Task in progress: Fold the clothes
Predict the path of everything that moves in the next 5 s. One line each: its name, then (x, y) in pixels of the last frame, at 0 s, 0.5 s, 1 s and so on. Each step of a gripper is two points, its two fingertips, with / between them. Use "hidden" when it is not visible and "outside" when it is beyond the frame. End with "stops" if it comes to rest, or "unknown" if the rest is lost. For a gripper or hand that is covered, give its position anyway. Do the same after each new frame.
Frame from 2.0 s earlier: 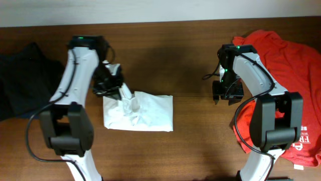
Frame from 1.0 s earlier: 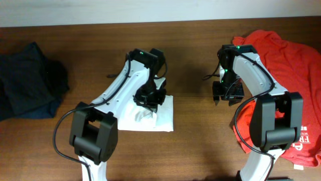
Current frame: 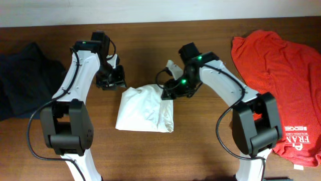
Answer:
white garment: (146, 110) (146, 110) (146, 110) (142, 108) (138, 108) (139, 108) (140, 108) (140, 108) (141, 110) (140, 120) (141, 119)
robot's left gripper: (118, 89)/(126, 87) (119, 90)/(128, 87) (139, 85)/(145, 85) (125, 96)/(133, 95) (109, 86)/(122, 84) (116, 123)/(128, 120) (120, 134)/(130, 131) (108, 85)/(124, 84) (114, 109)/(123, 107) (112, 134)/(121, 130) (107, 120)/(120, 115)
robot's right gripper: (162, 99)/(170, 97) (168, 103)/(168, 103) (169, 103)/(169, 103) (170, 104)/(170, 104) (173, 105)/(176, 104) (154, 117)/(157, 116) (164, 111)/(170, 109) (178, 90)/(187, 88) (162, 110)/(170, 108) (167, 107)/(175, 105) (175, 103)/(183, 101)

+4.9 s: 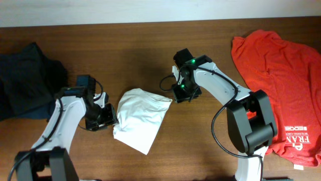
white garment: (141, 119) (141, 119) (143, 117) (73, 83) (44, 76) (31, 79) (23, 80) stops
robot's left gripper: (108, 128)/(118, 124) (119, 105)/(133, 101) (142, 113)/(142, 113) (69, 69)/(70, 69) (16, 60)/(17, 60) outside/(7, 63) (29, 57)/(46, 45) (102, 91)/(125, 88) (97, 116)/(122, 115) (83, 122)/(113, 126) (83, 122)/(113, 126)
robot's right gripper: (176, 102)/(184, 100) (176, 107)/(184, 105) (179, 110)/(187, 108) (204, 105)/(212, 105) (204, 106)/(212, 105) (205, 106)/(213, 106) (203, 106)/(214, 105) (196, 115)/(218, 116) (199, 108)/(222, 108) (214, 112)/(239, 109) (213, 111)/(238, 109)

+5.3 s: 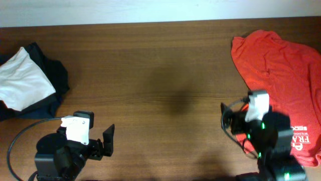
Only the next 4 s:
robot's left gripper: (83, 122)/(113, 126) (84, 122)/(113, 127) (84, 122)/(113, 127) (84, 122)/(113, 127) (85, 122)/(114, 125) (88, 114)/(115, 116) stops
robot's right gripper: (223, 105)/(250, 102) (230, 107)/(257, 105) (227, 110)/(254, 108) stops

